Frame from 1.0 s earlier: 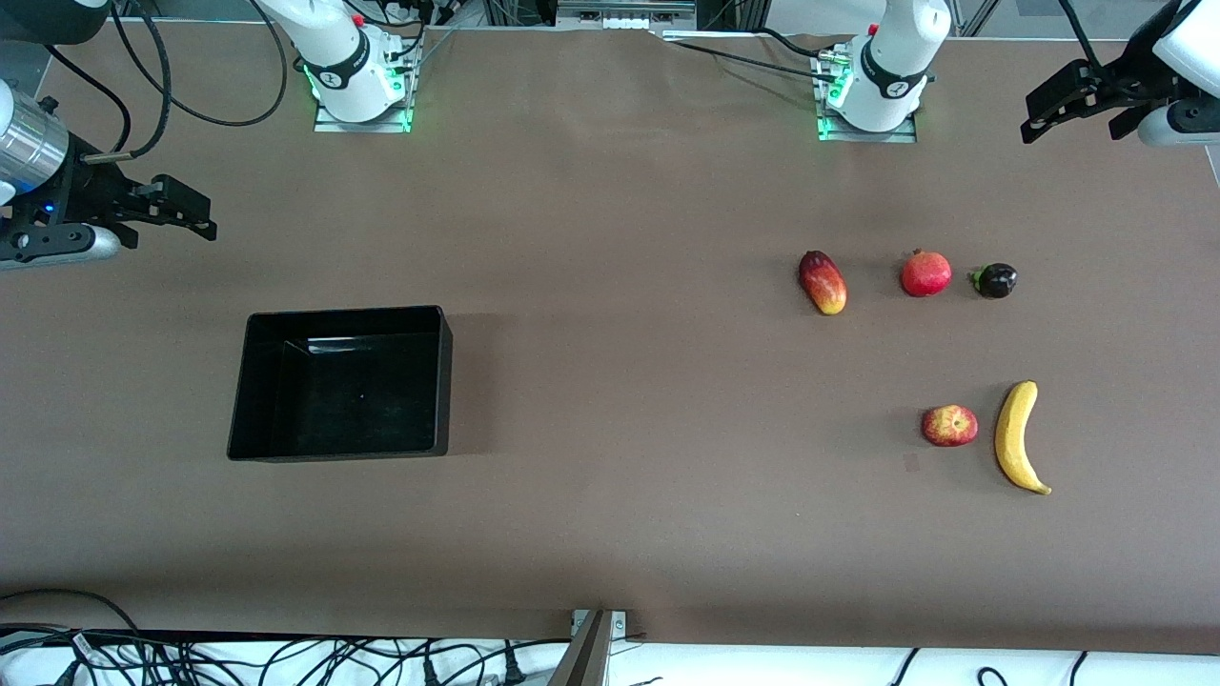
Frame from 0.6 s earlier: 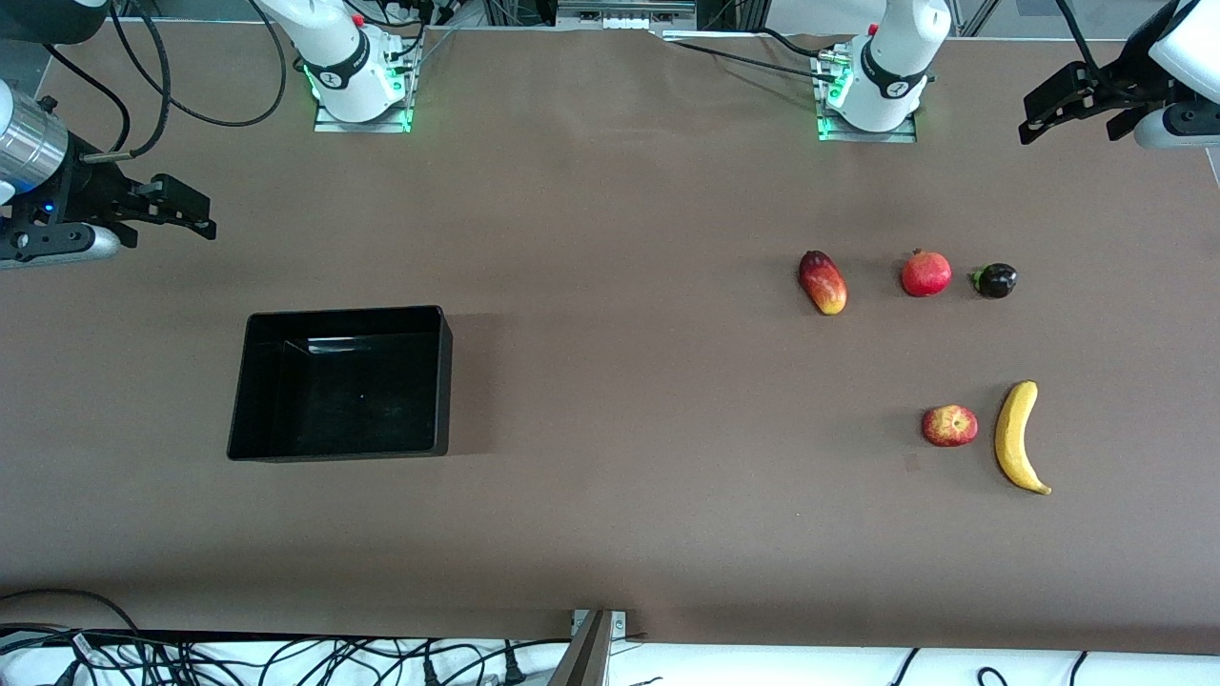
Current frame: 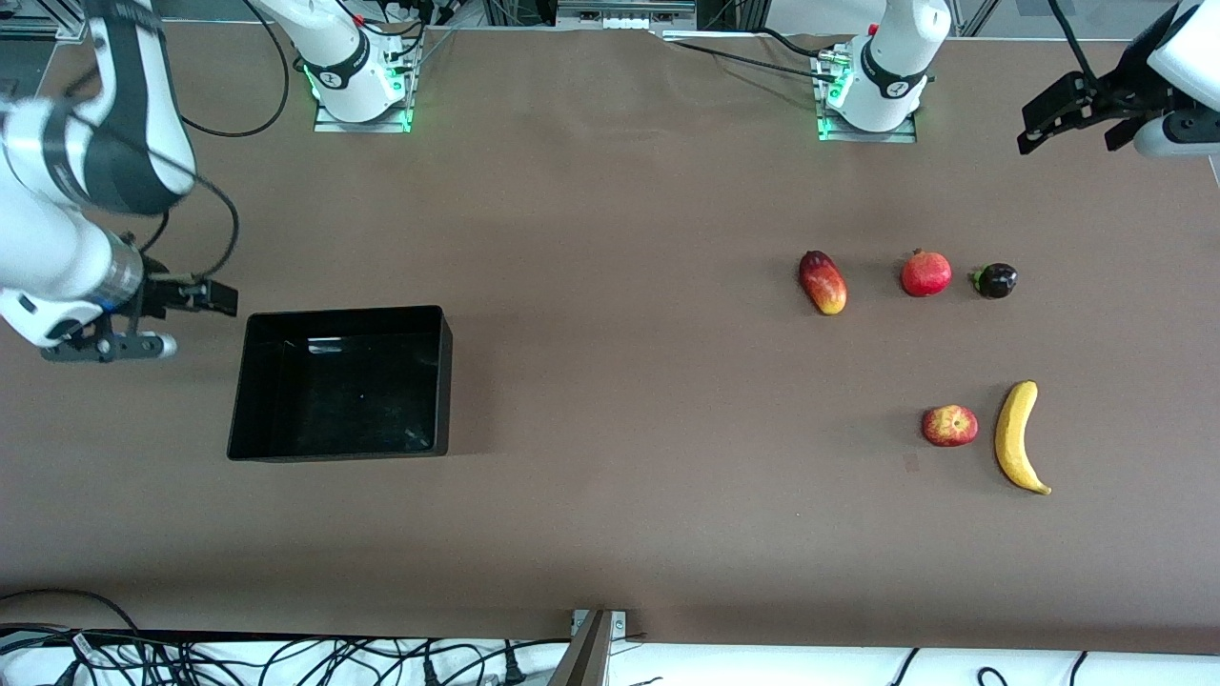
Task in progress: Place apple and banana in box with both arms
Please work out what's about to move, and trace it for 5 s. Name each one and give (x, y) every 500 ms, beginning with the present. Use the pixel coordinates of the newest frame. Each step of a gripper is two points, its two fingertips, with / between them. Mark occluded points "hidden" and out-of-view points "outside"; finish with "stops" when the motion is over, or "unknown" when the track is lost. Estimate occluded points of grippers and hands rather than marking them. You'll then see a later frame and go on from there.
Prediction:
black box: (341, 383) (341, 383) (338, 384) (348, 408) (495, 394) (641, 372) (711, 358) stops
red-yellow apple: (949, 425) (949, 425) (949, 425) (949, 425) (949, 425) (949, 424) (938, 410) (844, 364) hidden hidden hidden
robot's left gripper: (1022, 147)/(1102, 144) (965, 280)/(1033, 274) (934, 405)/(990, 397) (927, 438)/(981, 433) (935, 439)/(988, 434) (929, 434)/(967, 429) (912, 415)/(951, 404) (811, 371)/(847, 354) (728, 339)/(763, 322) (672, 327)/(707, 315) (657, 334)/(689, 320)
robot's right gripper: (164, 310)/(230, 308) (189, 341)/(245, 342) (226, 347)/(255, 347) (261, 360)/(264, 359) (394, 350)/(397, 350) (543, 318)/(546, 318) (613, 309)/(615, 309) (603, 319)/(626, 318) (439, 350)/(499, 355) (240, 288)/(308, 290) (163, 247)/(229, 246)

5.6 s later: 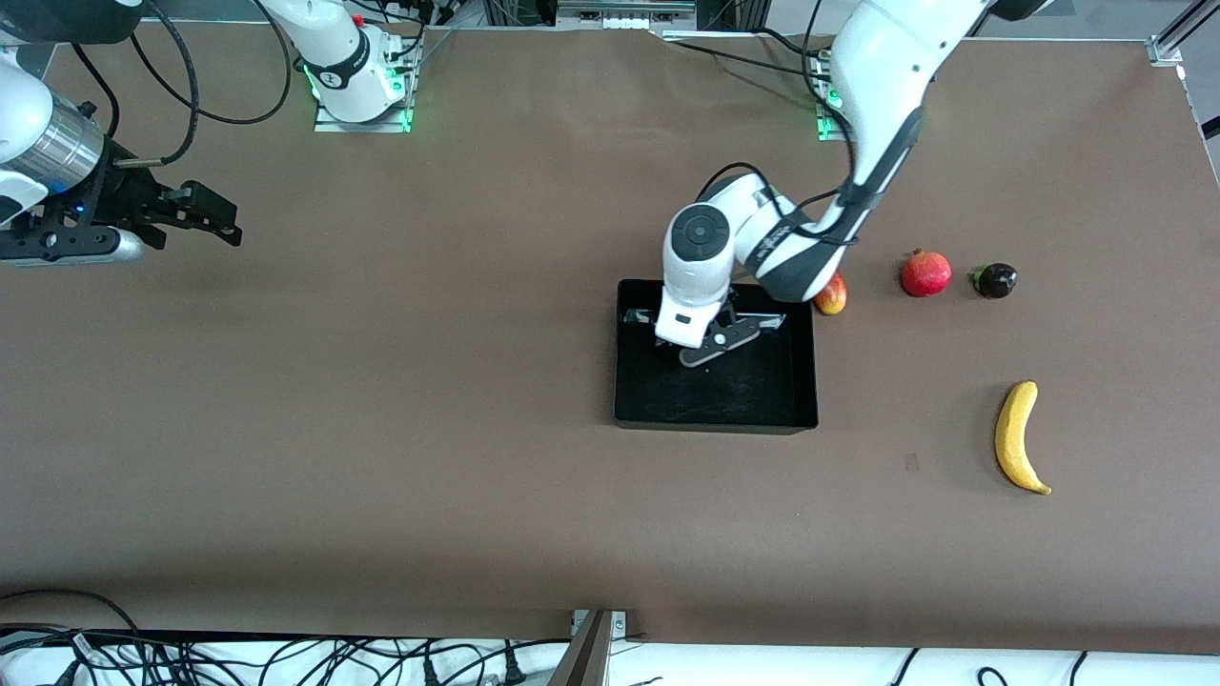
yellow banana: (1016, 438) (1016, 438) (1016, 438) (1011, 430) (1005, 421) (933, 389) (801, 336) (755, 342) (744, 361) stops
robot's left gripper: (668, 340)/(713, 319) (857, 381)/(912, 362) (991, 403)/(1050, 410) (992, 426)/(1046, 437) (997, 431)/(1019, 436) (922, 389)/(942, 388) (767, 338)/(788, 335) (729, 356)/(747, 354) (722, 363)/(745, 361) (764, 336)/(822, 321) (975, 248)/(1050, 240)
robot's right gripper: (166, 243)/(236, 240) (144, 244)/(218, 242) (138, 247)/(212, 246) (136, 251)/(210, 250) stops

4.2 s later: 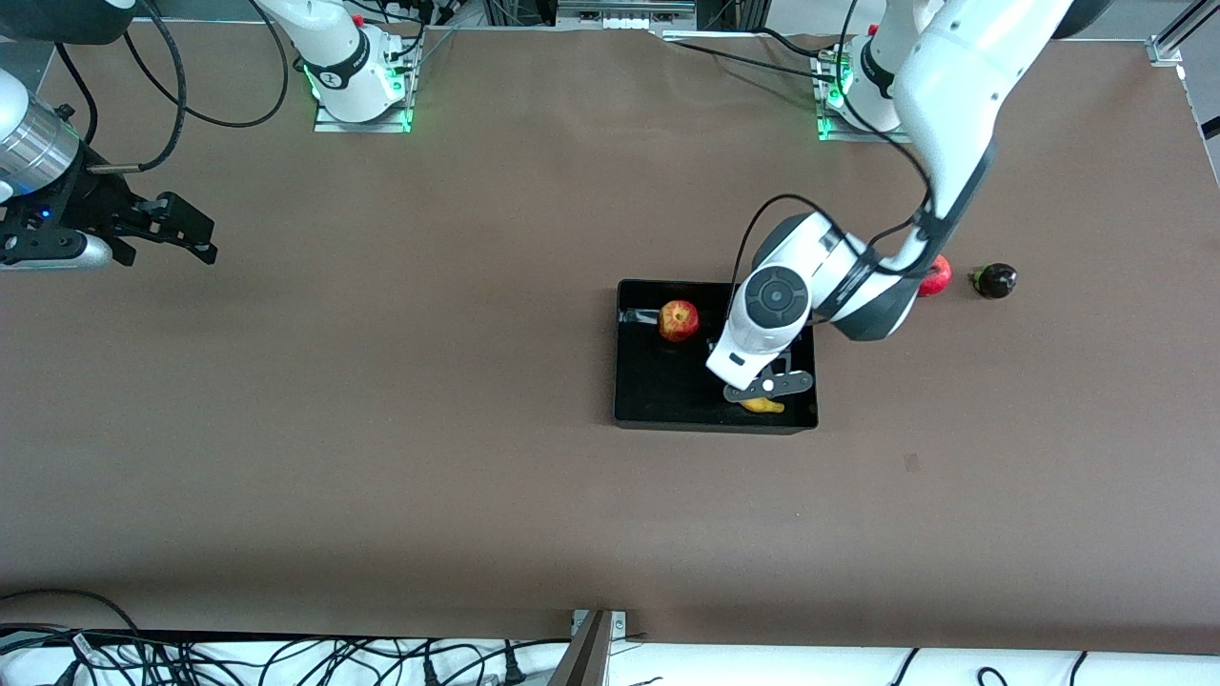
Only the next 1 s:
robot's left gripper: (724, 356)/(765, 349) (860, 294)/(926, 278) (1048, 227)/(1127, 229)

